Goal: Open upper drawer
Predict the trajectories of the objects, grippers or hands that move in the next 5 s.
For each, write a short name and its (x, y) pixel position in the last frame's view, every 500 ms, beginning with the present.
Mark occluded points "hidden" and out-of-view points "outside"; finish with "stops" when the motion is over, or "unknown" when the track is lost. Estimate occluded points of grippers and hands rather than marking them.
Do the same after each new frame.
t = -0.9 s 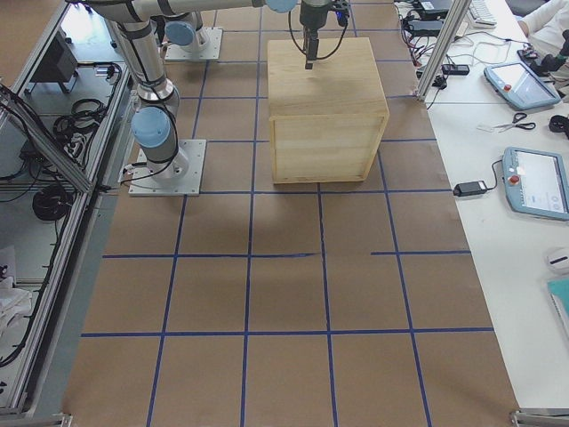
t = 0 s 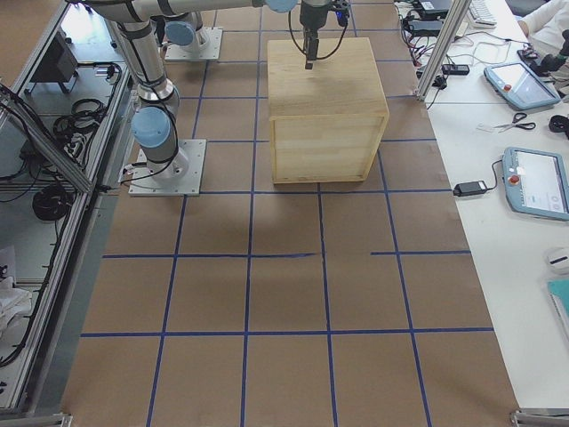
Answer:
upper wooden drawer: hidden hidden hidden hidden hidden hidden (319, 61) (318, 55) (317, 48) (316, 41) (316, 37)

